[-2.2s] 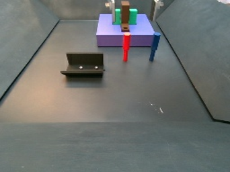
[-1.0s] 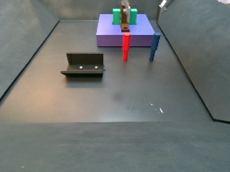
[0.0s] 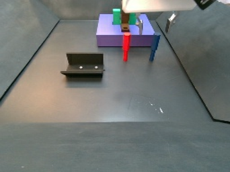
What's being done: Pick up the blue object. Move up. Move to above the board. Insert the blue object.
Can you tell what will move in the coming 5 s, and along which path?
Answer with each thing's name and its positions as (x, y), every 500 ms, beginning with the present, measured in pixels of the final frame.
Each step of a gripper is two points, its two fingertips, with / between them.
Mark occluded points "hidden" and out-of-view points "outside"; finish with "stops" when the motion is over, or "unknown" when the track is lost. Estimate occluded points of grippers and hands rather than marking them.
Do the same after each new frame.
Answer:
blue peg: (155, 46) (155, 46) (155, 46) (155, 46) (154, 46) (155, 45) (156, 45) (155, 45) (157, 30) (159, 20) hidden
gripper: (140, 32)/(165, 32) (141, 38)/(165, 37) (141, 40)/(166, 39) (141, 40)/(165, 39) (141, 40)/(166, 39) (147, 39)/(159, 38) (150, 39)/(161, 39) (149, 38)/(161, 38) (150, 28)/(161, 28) outside outside

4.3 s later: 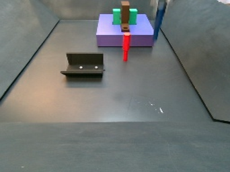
blue peg: (159, 20) hidden hidden hidden hidden hidden hidden (124, 1) (124, 1) stops
gripper: (152, 15)/(165, 15) outside outside outside outside outside outside outside outside outside outside

